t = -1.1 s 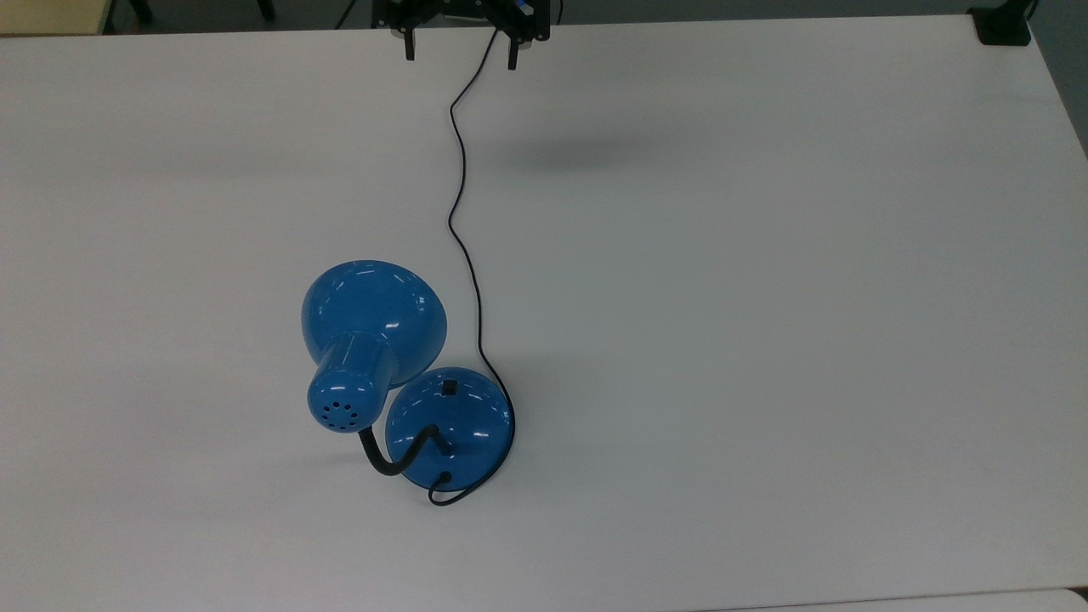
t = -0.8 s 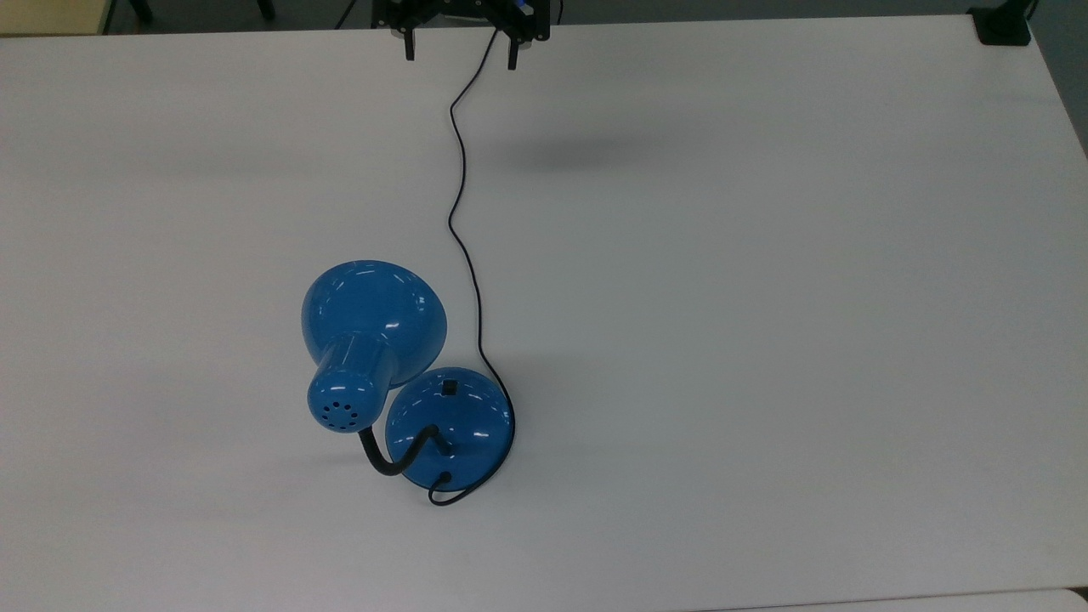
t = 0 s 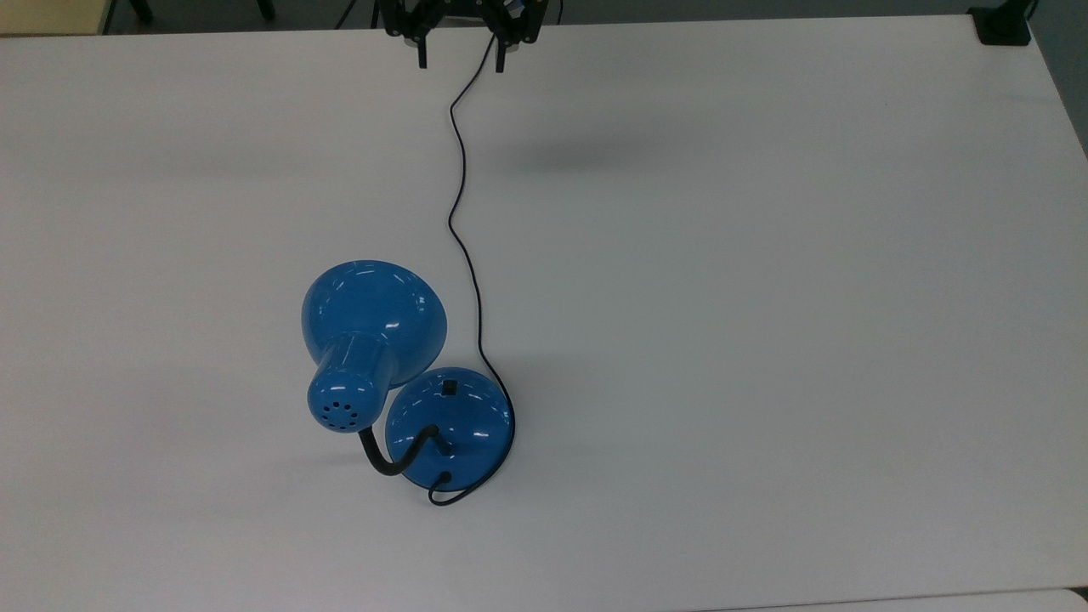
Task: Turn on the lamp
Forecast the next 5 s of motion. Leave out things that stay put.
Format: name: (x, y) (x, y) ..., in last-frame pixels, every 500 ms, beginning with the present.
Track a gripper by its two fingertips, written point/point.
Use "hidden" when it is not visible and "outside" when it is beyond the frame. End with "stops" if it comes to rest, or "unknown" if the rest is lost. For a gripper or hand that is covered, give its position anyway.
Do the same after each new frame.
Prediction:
black robot gripper: (423, 66)/(500, 71) (455, 83)/(470, 83) (454, 192)/(462, 192) (450, 284)/(457, 284) (445, 353)/(452, 354) (435, 380)/(442, 382) (437, 391)/(443, 393) (435, 398)/(443, 399) (432, 393)/(440, 394) (439, 339)/(447, 340) (465, 189)/(485, 189)

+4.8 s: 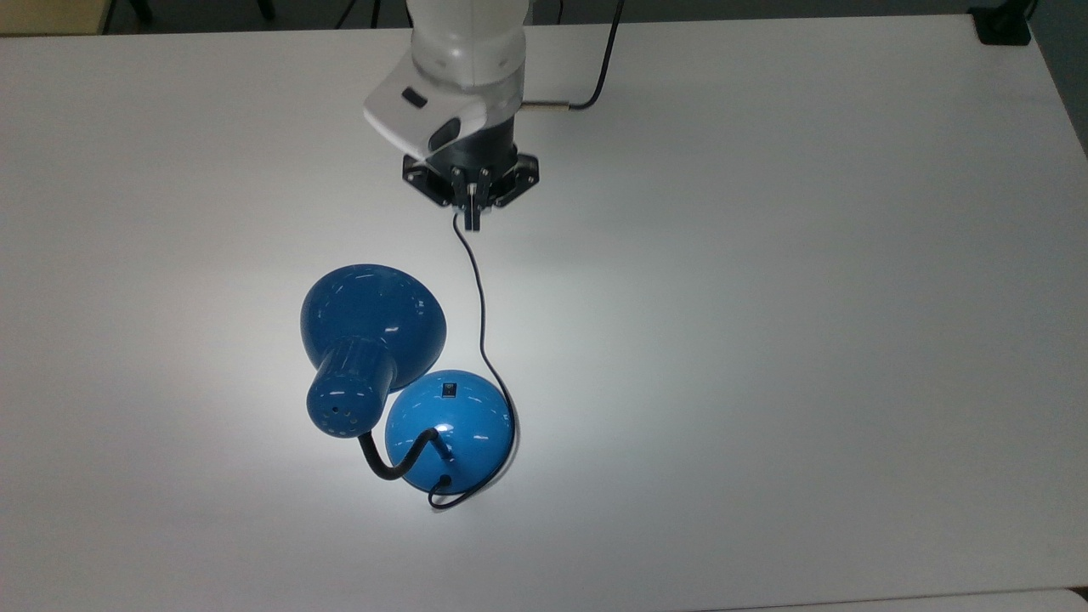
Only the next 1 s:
black robot gripper: (468, 229)/(476, 229) (459, 103)/(504, 104) (413, 71)/(510, 77)

